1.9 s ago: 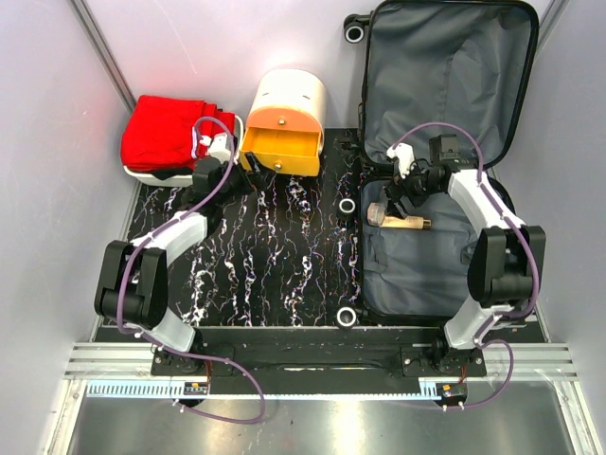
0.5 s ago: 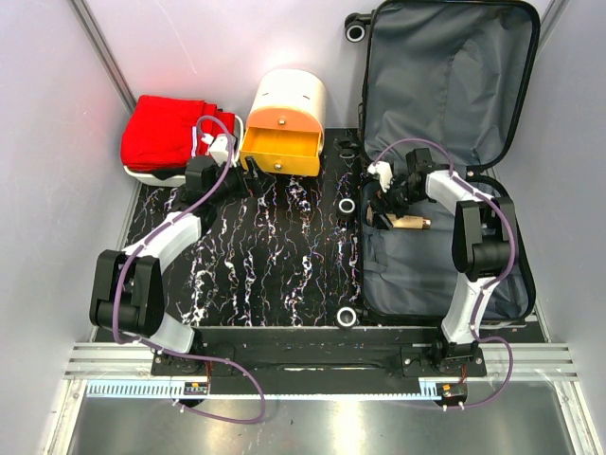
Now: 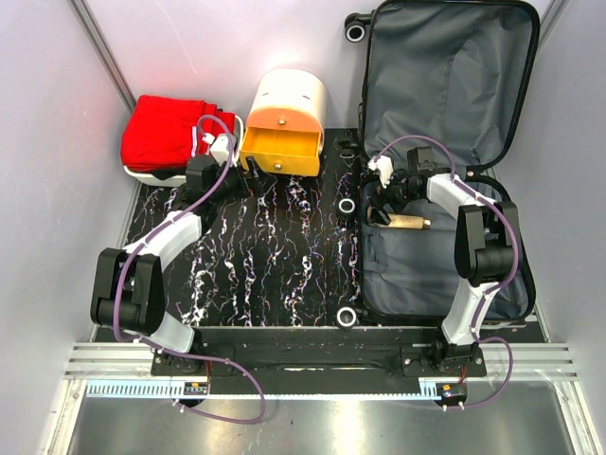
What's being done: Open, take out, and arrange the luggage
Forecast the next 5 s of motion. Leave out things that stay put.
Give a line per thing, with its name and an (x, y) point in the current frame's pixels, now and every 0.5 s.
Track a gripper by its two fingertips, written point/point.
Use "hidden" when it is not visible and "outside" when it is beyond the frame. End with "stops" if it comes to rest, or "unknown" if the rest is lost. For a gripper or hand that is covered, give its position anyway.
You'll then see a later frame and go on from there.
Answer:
small round pink jar: (373, 215) (373, 215) (376, 199) (369, 183) (356, 193) (345, 208) (345, 209) (344, 209) (318, 212) (292, 225) (284, 229)
left gripper: (250, 157)/(260, 191) (251, 156)/(262, 191) (257, 148)/(282, 176) (301, 156)/(308, 195) (333, 175)/(328, 220) (343, 181)/(342, 227) (346, 189)/(344, 228) (347, 191)/(343, 227) (319, 199)/(315, 225) (301, 219)/(288, 238) (293, 226)/(277, 243)
right gripper: (371, 204)/(384, 225) (370, 205)/(383, 224) (376, 188)/(384, 209) (374, 175)/(373, 191) (362, 183)/(358, 200) (351, 195)/(348, 215) (351, 196)/(348, 215) (351, 196)/(348, 215) (366, 177)/(360, 193) (373, 186)/(389, 197) (372, 194)/(398, 204)

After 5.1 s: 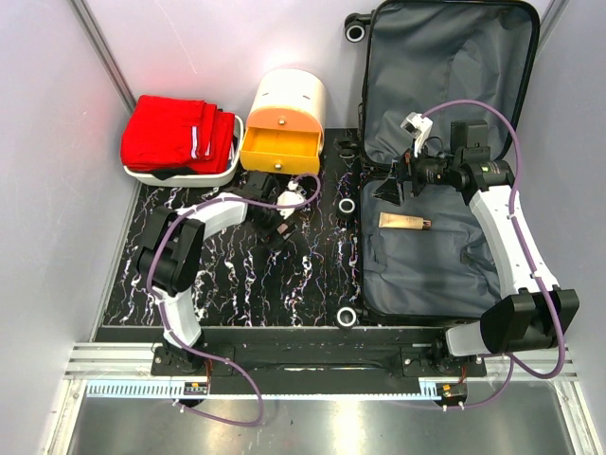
small round pink jar: (283, 229) (280, 231) (283, 220) (290, 165) (283, 145) (283, 143) hidden (283, 149) (284, 148) (291, 141) hidden
left gripper: (292, 226)/(276, 243) (287, 225)/(274, 242) (288, 213)/(276, 232) (287, 153)/(284, 180) (281, 129)/(279, 157) (282, 126)/(280, 155) (282, 122)/(281, 155) (268, 119)/(277, 152) (265, 135)/(274, 165) (277, 134)/(286, 158) (281, 129)/(285, 149)

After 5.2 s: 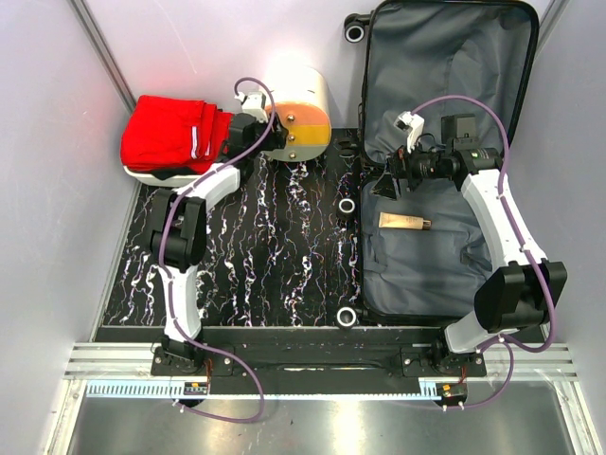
left gripper: (283, 127)/(284, 145) (270, 87)/(295, 111) (265, 95)/(296, 117) (284, 109)/(292, 125) (298, 116)/(289, 128) (296, 115)/(291, 125) (296, 118)/(292, 124) (297, 131)/(292, 139) (296, 139)/(281, 153) (280, 135)/(276, 156) (253, 127)/(283, 150)
right gripper: (370, 191)/(397, 200) (371, 191)/(397, 200) (371, 191)/(397, 199) (371, 191)/(397, 199) (371, 190)/(396, 197) (371, 189)/(396, 196) (371, 189)/(396, 196) (371, 190)/(396, 198) (380, 202)/(404, 210) (392, 209)/(414, 221) (401, 209)/(423, 229)

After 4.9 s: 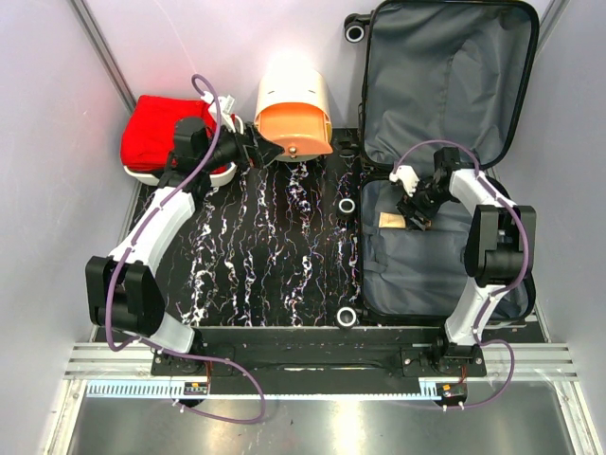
beige cosmetic tube: (404, 222) (403, 221) (397, 202) (381, 182) (363, 172) (355, 162) (330, 139) (288, 112) (284, 120) hidden hidden
left gripper: (253, 126)/(283, 150) (256, 125)/(285, 148) (273, 117)/(301, 146) (290, 112)/(322, 147) (299, 111)/(336, 149) (307, 119)/(336, 150) (309, 128)/(312, 133) (268, 106)/(269, 110) (266, 114)/(267, 118) (252, 100)/(269, 117) (248, 101)/(275, 129)
right gripper: (400, 209)/(421, 229) (410, 211)/(422, 227) (414, 197)/(417, 209) (405, 181)/(402, 191) (389, 172)/(383, 181) (380, 162)/(375, 172) (374, 160)/(378, 173) (370, 168)/(391, 185) stops

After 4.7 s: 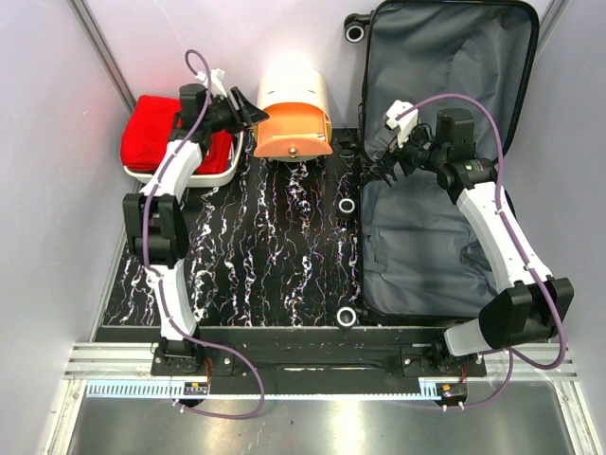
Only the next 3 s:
left gripper: (237, 88)/(269, 117) (258, 112)/(281, 141) (285, 127)/(296, 152) (290, 111)/(300, 131) (286, 106)/(300, 129) (268, 98)/(285, 126) (242, 87)/(259, 121)
right gripper: (370, 168)/(390, 185) (369, 171)/(389, 190) (373, 175)/(393, 194) (373, 174)/(394, 194) (373, 167)/(391, 187) (378, 157)/(391, 177) (386, 147)/(392, 169)

